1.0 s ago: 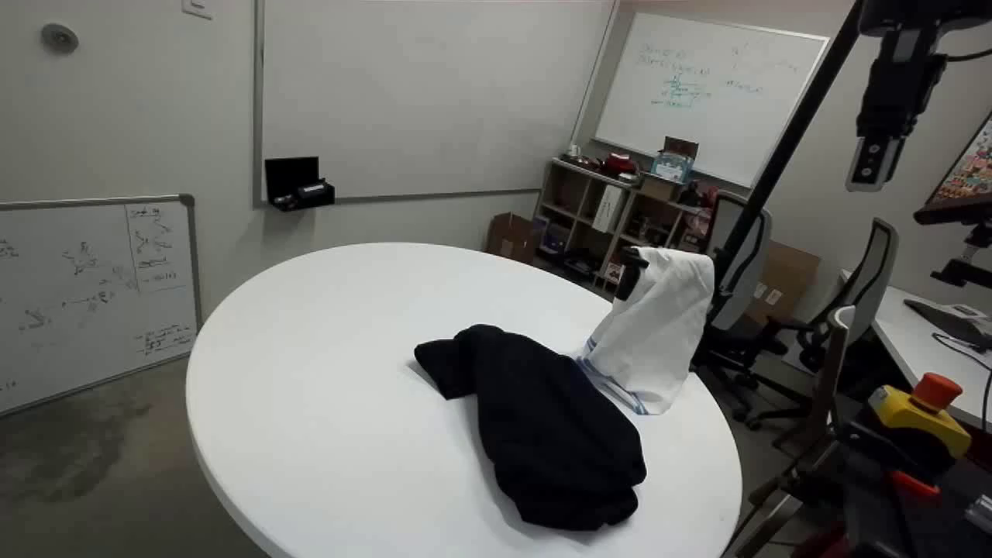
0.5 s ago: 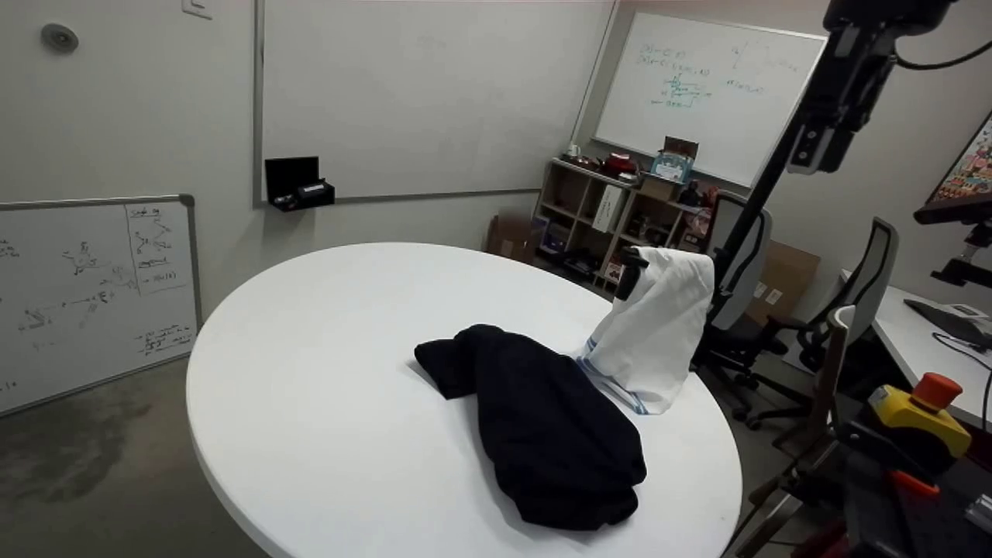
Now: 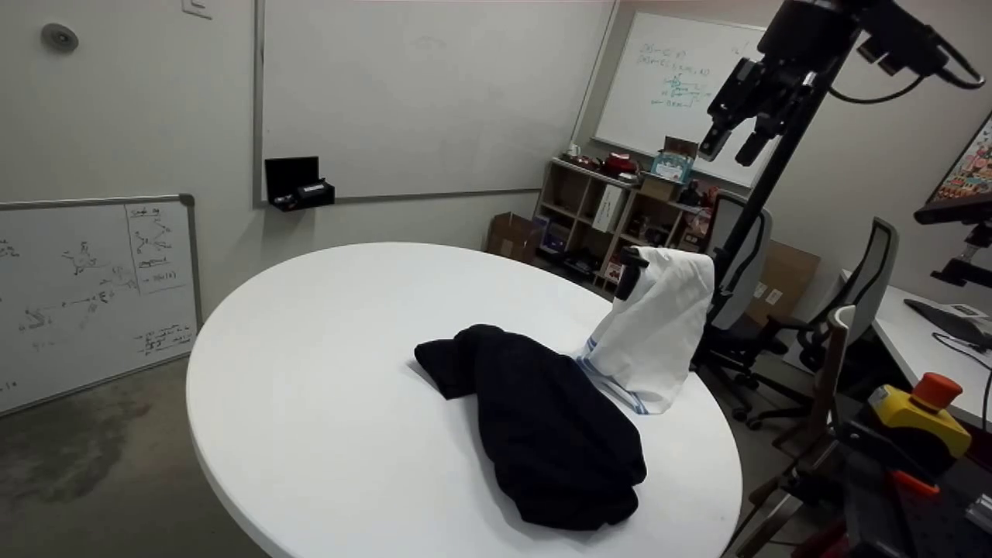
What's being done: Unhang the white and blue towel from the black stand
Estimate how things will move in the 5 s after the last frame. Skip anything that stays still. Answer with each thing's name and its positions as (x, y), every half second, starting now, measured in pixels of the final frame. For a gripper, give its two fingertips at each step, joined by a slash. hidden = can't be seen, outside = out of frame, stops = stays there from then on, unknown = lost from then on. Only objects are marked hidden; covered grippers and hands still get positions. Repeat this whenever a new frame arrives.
white towel with blue stripes: (653, 330) (653, 330) (653, 330) (653, 330) (653, 330) (653, 330) (653, 330) (652, 332) (639, 322) (627, 290) (626, 245)
gripper: (737, 165)/(703, 160) (712, 189)/(671, 181) (689, 216)/(646, 210) (677, 236)/(632, 230) (674, 246)/(629, 239) (674, 256)/(632, 249) (657, 255)/(641, 252) (651, 254)/(649, 253) (649, 241)/(647, 240) (658, 165)/(656, 164) (672, 93)/(670, 91)

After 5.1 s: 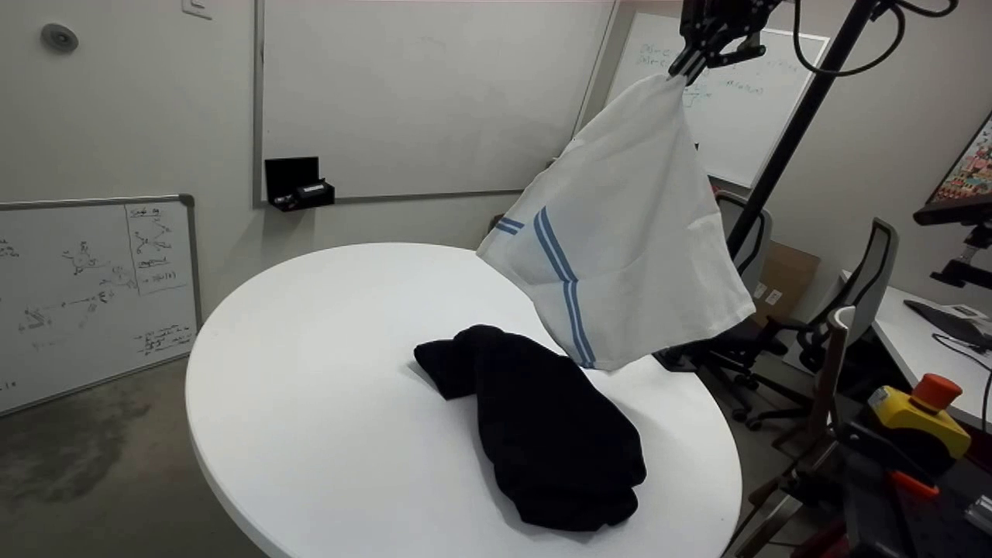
white towel with blue stripes: (626, 239) (621, 228) (659, 265) (718, 282) (763, 319) (691, 359) (617, 388) (588, 387) (575, 398) (563, 413) (552, 428)
gripper: (675, 84)/(673, 82) (706, 30)/(704, 26) (745, 51)/(744, 47) outside outside (737, 131)/(736, 128) (671, 212)/(669, 211) (608, 229)/(606, 228) (587, 246)/(580, 244) (604, 249)/(570, 240) (618, 233)/(567, 216)

